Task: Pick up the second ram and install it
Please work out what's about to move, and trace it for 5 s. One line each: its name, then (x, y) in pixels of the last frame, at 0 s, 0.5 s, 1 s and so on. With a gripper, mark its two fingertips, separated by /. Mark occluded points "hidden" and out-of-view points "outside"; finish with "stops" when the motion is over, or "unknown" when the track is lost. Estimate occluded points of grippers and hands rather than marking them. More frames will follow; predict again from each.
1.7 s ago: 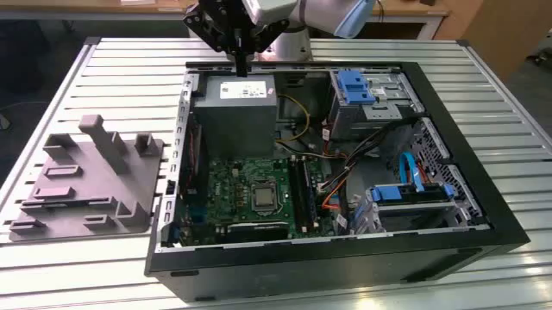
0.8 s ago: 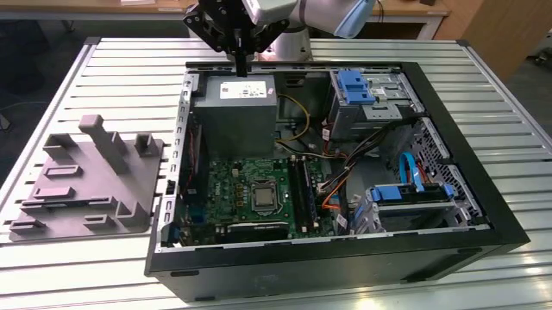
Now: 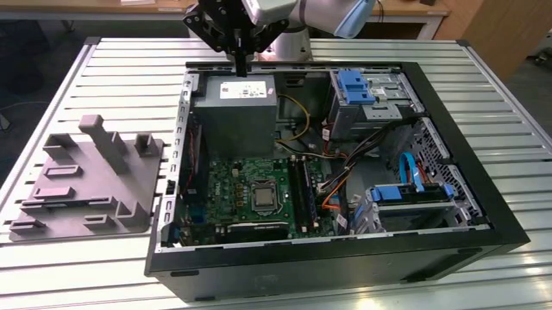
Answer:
gripper: (244, 80)/(244, 80) (242, 80)/(242, 80) (236, 80)/(236, 80) (230, 81)/(229, 81) (220, 82)/(220, 82) (209, 82)/(209, 82) (196, 83)/(196, 83) (185, 84)/(184, 84) (177, 85)/(177, 85) (170, 86)/(169, 86) (159, 87)/(159, 87)

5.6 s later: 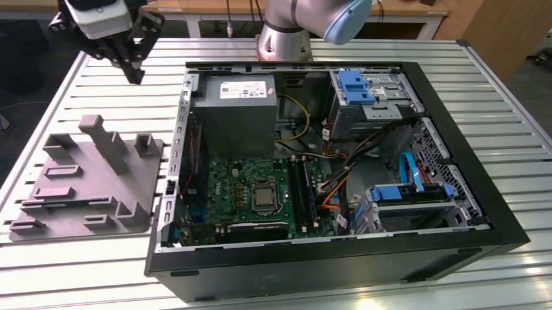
gripper: (142, 88)/(142, 88) (128, 89)/(127, 89) (113, 91)/(113, 91) (101, 92)/(101, 92) (90, 93)/(89, 93) (79, 94)/(79, 94) (69, 95)/(69, 95) (60, 97)/(60, 97) (58, 101)/(58, 101) (55, 105)/(55, 105) (52, 110)/(52, 110)

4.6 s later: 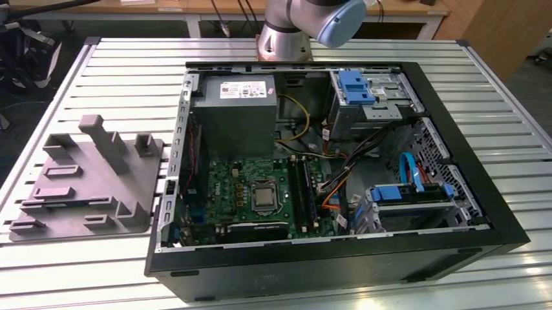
gripper: (55, 106)/(54, 106) (52, 111)/(52, 111) (49, 116)/(49, 116) (46, 122)/(46, 122) (44, 127)/(44, 127) (42, 132)/(41, 132) (39, 137)/(39, 137) (37, 142)/(37, 142) (36, 145)/(36, 145) stops

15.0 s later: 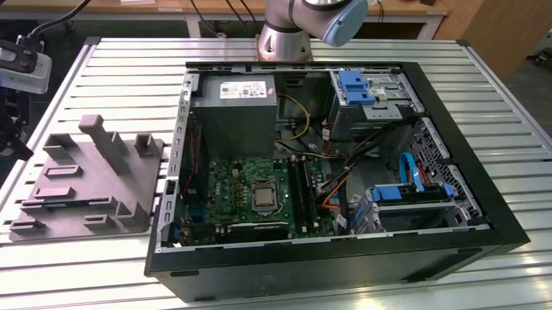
gripper: (32, 165)/(31, 165) (31, 166)/(31, 166) (31, 167)/(31, 167) (31, 168)/(31, 168) (32, 170)/(32, 170) (36, 173)/(35, 173) (39, 177)/(39, 177) (42, 181)/(42, 182) (45, 184)/(45, 184) (47, 186)/(47, 186) (48, 189)/(48, 189)

